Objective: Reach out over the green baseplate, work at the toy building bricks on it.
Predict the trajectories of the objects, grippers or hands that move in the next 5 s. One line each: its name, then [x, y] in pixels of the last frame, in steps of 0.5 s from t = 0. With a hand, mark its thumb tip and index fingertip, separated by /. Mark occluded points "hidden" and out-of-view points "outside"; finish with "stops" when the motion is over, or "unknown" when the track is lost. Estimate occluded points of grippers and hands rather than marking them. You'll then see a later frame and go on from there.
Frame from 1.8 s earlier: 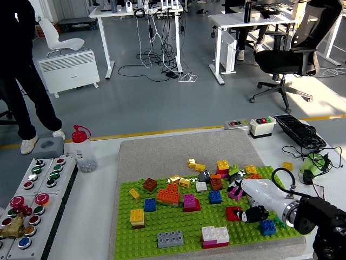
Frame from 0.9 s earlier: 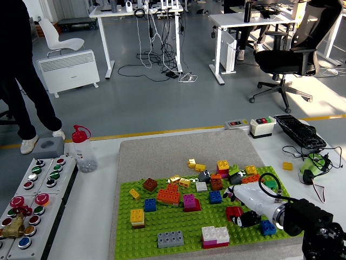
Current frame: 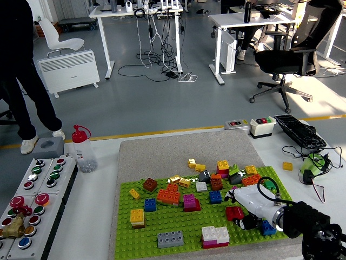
red toy brick: [235, 213] [235, 213] [235, 213] [235, 214] [235, 214] [236, 209] [240, 207] [240, 215] [232, 224] [228, 227] [226, 228]
five-fingered robot hand: [235, 220]/[225, 200] [238, 220]/[227, 201] [242, 222]/[230, 204] [241, 222]/[232, 205] [241, 222]/[231, 207] [241, 216]/[233, 201] [245, 215]/[237, 199] [246, 223]/[237, 206] [238, 232]/[228, 215] [234, 234]/[224, 218] [232, 235]/[222, 219]

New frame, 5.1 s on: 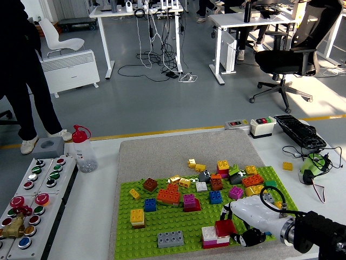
red toy brick: [225, 228] [225, 229] [225, 230] [224, 230] [224, 229] [224, 230] [224, 230] [224, 231] [234, 232] [243, 231] [244, 231]
five-fingered robot hand: [232, 235]/[222, 219] [232, 236]/[222, 220] [231, 237]/[221, 221] [230, 237]/[221, 222] [230, 236]/[221, 221] [230, 237]/[221, 221] [230, 237]/[221, 222] [230, 238]/[221, 222] [229, 239]/[217, 219] [230, 233]/[219, 213] [236, 212]/[226, 193]

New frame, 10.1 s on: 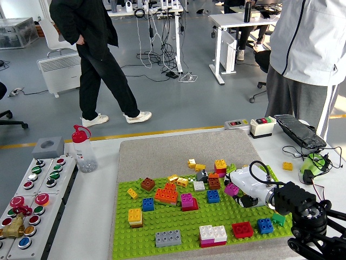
magenta square toy brick: [232, 190] [232, 198] [229, 205] [228, 207] [225, 210] stops
five-fingered robot hand: [234, 197]/[226, 183] [235, 205]/[227, 192] [232, 212]/[223, 199] [231, 213]/[221, 201] [226, 213]/[213, 192] [229, 214]/[214, 193] [230, 215]/[216, 196] [230, 214]/[215, 197] [229, 214]/[215, 200] [229, 215]/[216, 204] [229, 214]/[217, 203]

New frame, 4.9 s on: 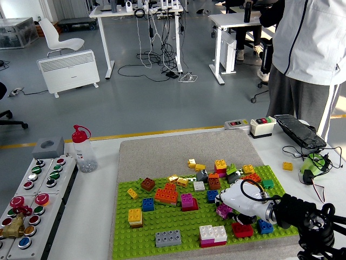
magenta square toy brick: [224, 211] [224, 205] [236, 212] [238, 216] [232, 224] [227, 225] [221, 228] [219, 227] [216, 229] [219, 226] [221, 227]
five-fingered robot hand: [229, 215]/[217, 205] [228, 209]/[218, 198] [239, 216]/[231, 205] [240, 220]/[232, 207] [235, 229]/[228, 216] [228, 230]/[223, 216] [222, 234]/[218, 219] [220, 234]/[216, 219] [218, 235]/[213, 220] [221, 233]/[216, 217] [223, 233]/[218, 218]

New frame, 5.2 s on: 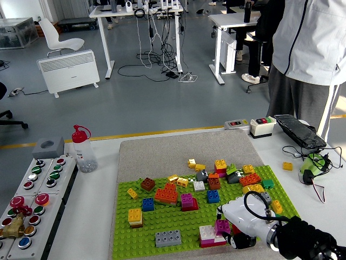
five-fingered robot hand: [223, 233]/[218, 218] [220, 235]/[214, 219] [222, 236]/[216, 220] [220, 238]/[214, 222] [220, 238]/[215, 222] [221, 236]/[216, 220] [221, 237]/[211, 213] [223, 240]/[212, 214] [223, 237]/[213, 211] [221, 234]/[212, 209] [219, 237]/[210, 210]

